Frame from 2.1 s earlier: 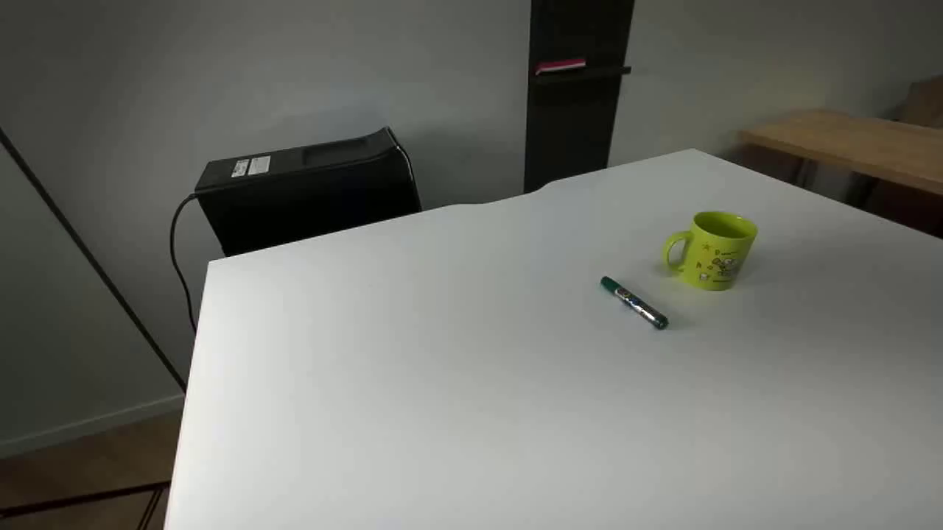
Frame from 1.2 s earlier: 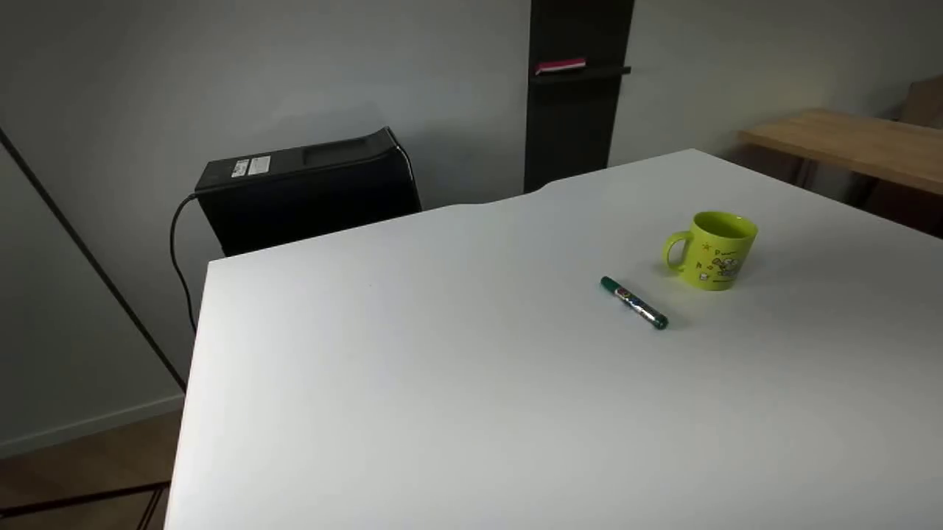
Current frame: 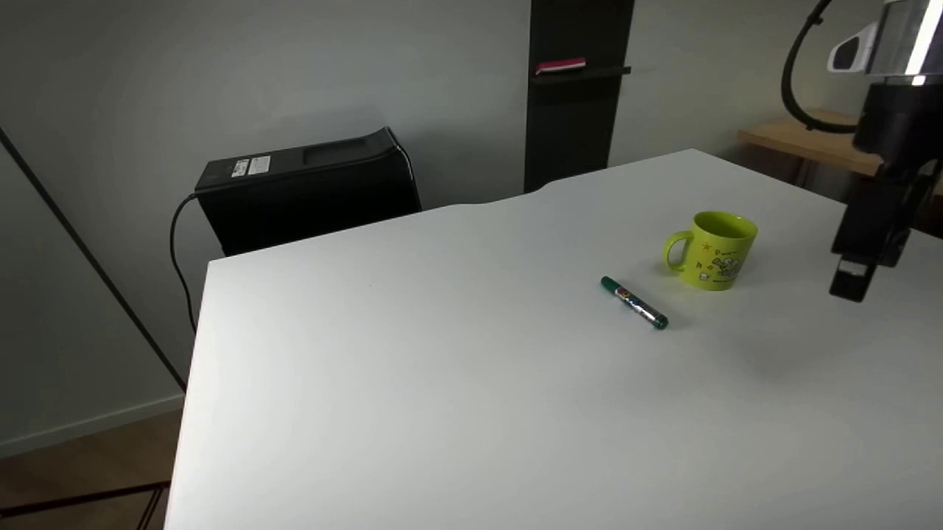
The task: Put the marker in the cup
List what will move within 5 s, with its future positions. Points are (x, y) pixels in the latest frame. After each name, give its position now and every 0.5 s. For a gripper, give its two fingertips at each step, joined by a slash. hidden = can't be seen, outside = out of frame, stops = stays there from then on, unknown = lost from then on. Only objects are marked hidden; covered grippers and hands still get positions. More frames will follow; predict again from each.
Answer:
green marker: (634, 302) (634, 302) (634, 302) (634, 302) (634, 302) (634, 302) (636, 301) (642, 300) (657, 286) (657, 280) (664, 259)
gripper: (877, 263)/(846, 294) (775, 267)/(730, 294) (712, 264)/(667, 286) (706, 265)/(661, 286) (709, 268)/(665, 292) (690, 288)/(648, 315) (663, 295)/(625, 319) (650, 300)/(632, 311) (661, 289)/(650, 295) (660, 284)/(648, 290) (666, 264)/(653, 267)

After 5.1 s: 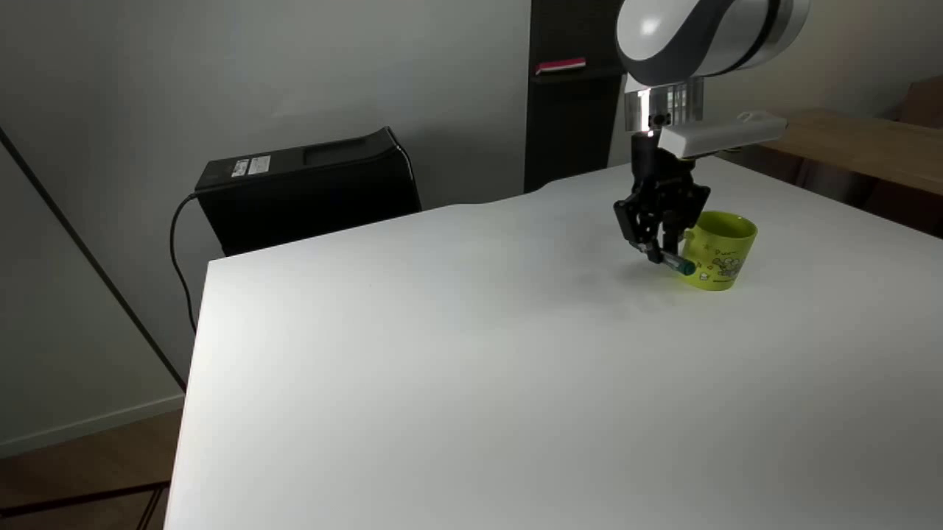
green marker: (665, 256) (666, 233) (677, 210) (725, 194) (770, 199) (773, 218) (755, 237) (740, 239) (736, 226) (732, 215) (723, 218)
gripper: (668, 261)/(655, 265) (668, 237)/(655, 239) (679, 218)/(664, 219) (731, 199)/(714, 196) (777, 209)/(759, 206) (782, 227)/(763, 222) (760, 252)/(741, 248) (744, 250)/(727, 245) (735, 232)/(718, 227) (737, 225)/(721, 218) (723, 229)/(707, 221)

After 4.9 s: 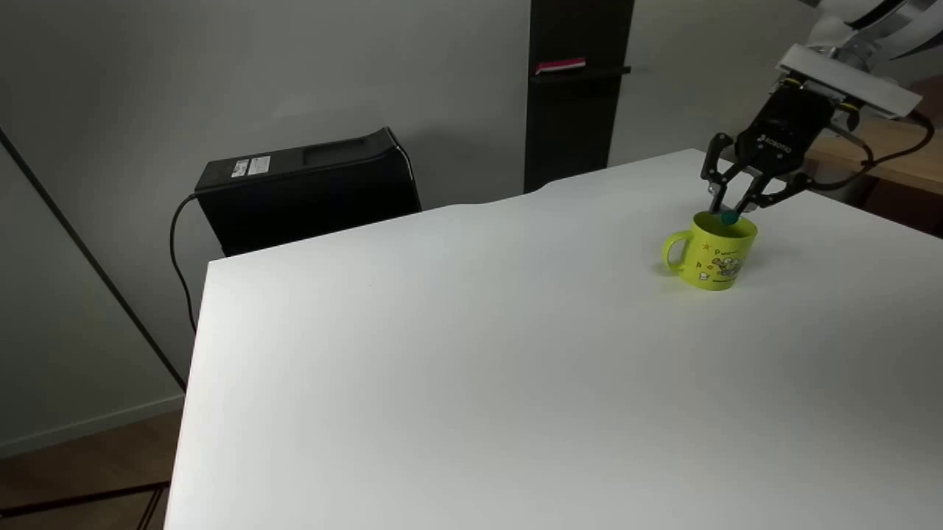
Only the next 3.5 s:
green marker: (726, 215) (717, 225) (717, 229) (718, 234) (719, 242) stops
gripper: (728, 225)/(712, 217) (715, 239)/(700, 230) (718, 235)/(704, 226) (733, 235)/(706, 217) (751, 245)/(695, 214) (732, 251)/(670, 231) (707, 231)/(646, 225) (678, 221)/(624, 230)

